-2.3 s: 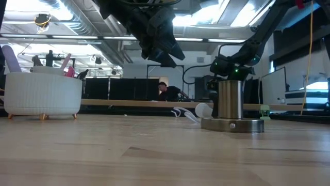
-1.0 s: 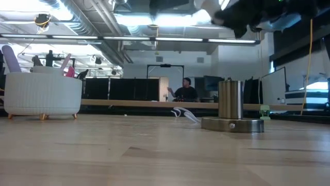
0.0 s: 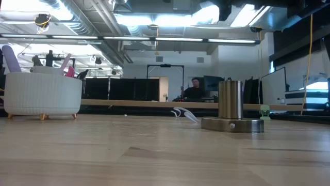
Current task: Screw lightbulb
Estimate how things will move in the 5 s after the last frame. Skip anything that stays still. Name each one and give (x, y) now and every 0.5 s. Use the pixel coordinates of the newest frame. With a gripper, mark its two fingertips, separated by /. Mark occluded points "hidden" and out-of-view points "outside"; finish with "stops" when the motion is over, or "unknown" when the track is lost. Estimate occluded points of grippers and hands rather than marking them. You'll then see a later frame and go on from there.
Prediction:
brushed metal lamp socket: (232, 111) (232, 111) (232, 111) (232, 111) (232, 111) (231, 111) (230, 111) (226, 110) (213, 97) (197, 72) (190, 65)
robot's left gripper: outside outside outside outside outside outside outside outside outside (197, 7)/outside (188, 21)/(207, 10)
robot's right gripper: outside outside outside (225, 4)/(216, 21) (263, 84)/(247, 89) (248, 107)/(230, 106) (241, 118)/(219, 117) (232, 118)/(214, 117) (205, 111)/(201, 111) (191, 71)/(190, 75) (182, 68)/(183, 72)

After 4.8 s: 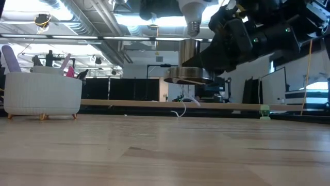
white lightbulb: (192, 9) (192, 15) (192, 21) hidden hidden hidden hidden hidden hidden hidden hidden
brushed metal lamp socket: (189, 65) (190, 64) (191, 63) (206, 42) (224, 15) (237, 4) (236, 1) (241, 2) (237, 2) (231, 3) (219, 16)
robot's left gripper: (192, 12)/outside (187, 23)/(206, 12) (191, 29)/(210, 18) outside outside outside outside outside outside outside (233, 1)/outside
robot's right gripper: (183, 68)/(183, 72) (182, 67)/(183, 72) (185, 65)/(185, 70) (197, 26)/(191, 37) (217, 3)/(204, 20) outside outside outside outside outside (218, 9)/(205, 23)

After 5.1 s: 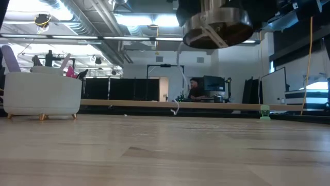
white lightbulb: hidden (203, 1) (202, 1) (202, 2) (201, 3) (201, 4) (201, 5) (195, 11) (185, 21) (178, 43) (174, 53)
brushed metal lamp socket: (217, 20) (206, 41) (206, 45) (206, 48) (206, 50) (207, 52) (207, 55) (197, 62) (180, 73) (175, 96) (172, 107)
robot's left gripper: (230, 7)/outside (223, 23)/outside (222, 24)/outside (221, 26)/outside (222, 22)/outside (217, 13)/outside outside outside (172, 11)/outside (164, 32)/(168, 11) (173, 46)/(176, 29)
robot's right gripper: (216, 16)/(204, 28) (205, 43)/(195, 51) (203, 53)/(193, 59) (203, 54)/(194, 59) (202, 54)/(193, 59) (204, 56)/(195, 61) (206, 61)/(197, 66) (205, 62)/(196, 66) (180, 79)/(176, 80) (169, 101)/(167, 99) (166, 114)/(165, 111)

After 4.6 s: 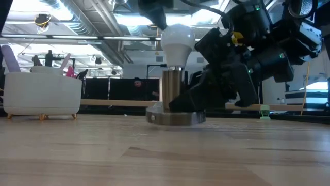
white lightbulb: (177, 48) (173, 55) (172, 55) (172, 55) (172, 55) (172, 55) (173, 54) (175, 54) (178, 49) (181, 41) (173, 53)
brushed metal lamp socket: (175, 102) (171, 108) stops
robot's left gripper: (169, 31)/(174, 8) (174, 46)/(179, 29) (173, 57)/(178, 38) (173, 57)/(177, 41) (173, 56)/(174, 41) (174, 54)/(172, 42) (181, 55)/(165, 48) (190, 59)/(169, 57) (183, 53)/(179, 44) (184, 38)/(185, 27) (173, 53)/(176, 42)
robot's right gripper: (170, 106)/(168, 104) (167, 115)/(165, 112) (168, 117)/(166, 114) (168, 118)/(167, 115) (169, 118)/(167, 115) (168, 117)/(166, 114) (168, 116)/(166, 114) (169, 117)/(166, 114) (169, 116)/(166, 114) (168, 114)/(165, 112) (167, 113)/(165, 112)

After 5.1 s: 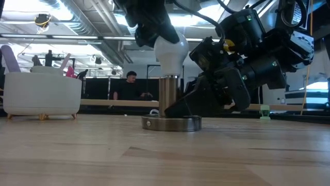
white lightbulb: (171, 55) (174, 56) (174, 54) (178, 40) (185, 14) hidden hidden hidden (175, 23) (173, 34) (171, 38)
brushed metal lamp socket: (171, 109) (172, 110) (172, 108) (179, 97) (205, 69) (253, 15) (255, 8) (218, 55) (193, 90) (188, 105) (193, 110)
robot's left gripper: (174, 56)/(176, 44) (176, 59)/(179, 47) (175, 60)/(176, 49) (180, 53)/(177, 39) (191, 21)/outside outside outside (190, 11)/outside (176, 35)/(178, 19) (171, 37)/(174, 24) (172, 35)/(176, 20)
robot's right gripper: (167, 113)/(165, 112) (167, 115)/(165, 113) (165, 111)/(163, 111) (171, 99)/(165, 101) (203, 47)/(180, 68) outside outside (210, 31)/(185, 50) (191, 91)/(179, 96) (188, 105)/(184, 105) (191, 115)/(185, 114)

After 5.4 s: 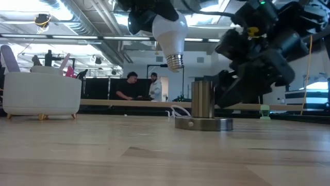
white lightbulb: (171, 38) (173, 39) (179, 42) (179, 43) (180, 43) (180, 44) (177, 47) (169, 52) (161, 57) (159, 55) (157, 53)
brushed metal lamp socket: (204, 110) (204, 110) (203, 110) (197, 110) (189, 110) (184, 110) (181, 108) (172, 106) (162, 103) (160, 100) (158, 97)
robot's left gripper: (172, 35)/(176, 20) (173, 40)/(177, 27) (180, 40)/(184, 27) (180, 40)/(185, 26) (181, 40)/(186, 26) (181, 40)/(186, 26) (179, 43)/(185, 30) (172, 48)/(183, 37) (160, 56)/(171, 50) (160, 52)/(170, 45) (153, 53)/(161, 47)
robot's right gripper: (218, 107)/(206, 107) (230, 102)/(218, 105) (219, 102)/(208, 105) (206, 114)/(197, 114) (191, 116)/(183, 115) (188, 119)/(181, 117) (181, 115)/(177, 115) (174, 110)/(174, 109) (158, 105)/(163, 104) (155, 94)/(160, 95) (152, 96)/(156, 97)

